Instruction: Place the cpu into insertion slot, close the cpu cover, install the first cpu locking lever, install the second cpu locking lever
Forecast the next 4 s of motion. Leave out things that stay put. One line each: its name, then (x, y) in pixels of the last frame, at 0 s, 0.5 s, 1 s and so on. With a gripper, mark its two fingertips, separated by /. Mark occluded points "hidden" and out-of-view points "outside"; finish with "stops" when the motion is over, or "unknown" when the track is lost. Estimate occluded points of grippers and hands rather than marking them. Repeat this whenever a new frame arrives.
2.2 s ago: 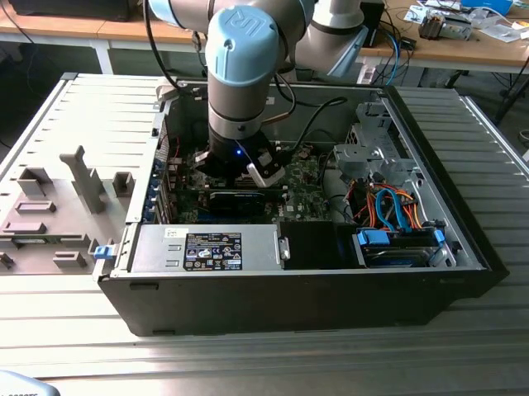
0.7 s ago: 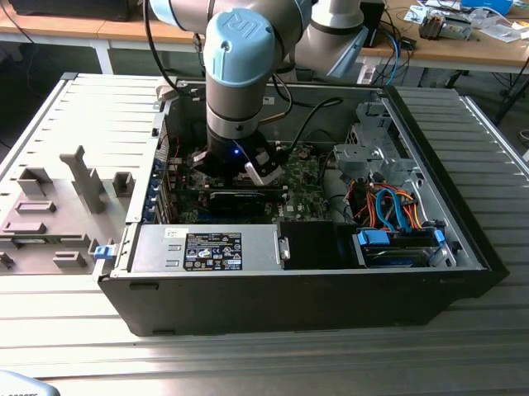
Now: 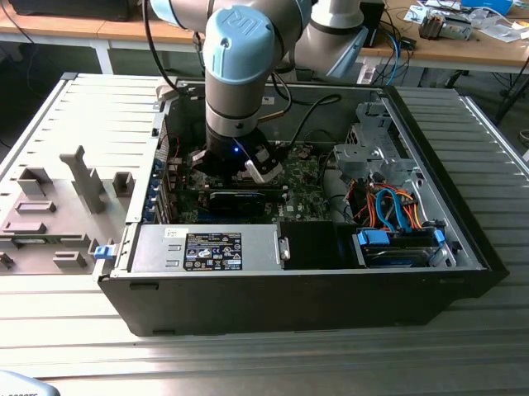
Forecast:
gripper: (228, 183)/(227, 183) (232, 185)/(232, 185) (241, 180)/(241, 180) (247, 178)/(247, 178) (252, 174)/(252, 175) (255, 167)/(255, 167) (256, 156)/(256, 156) (256, 163)/(256, 163) (256, 163)/(256, 163)

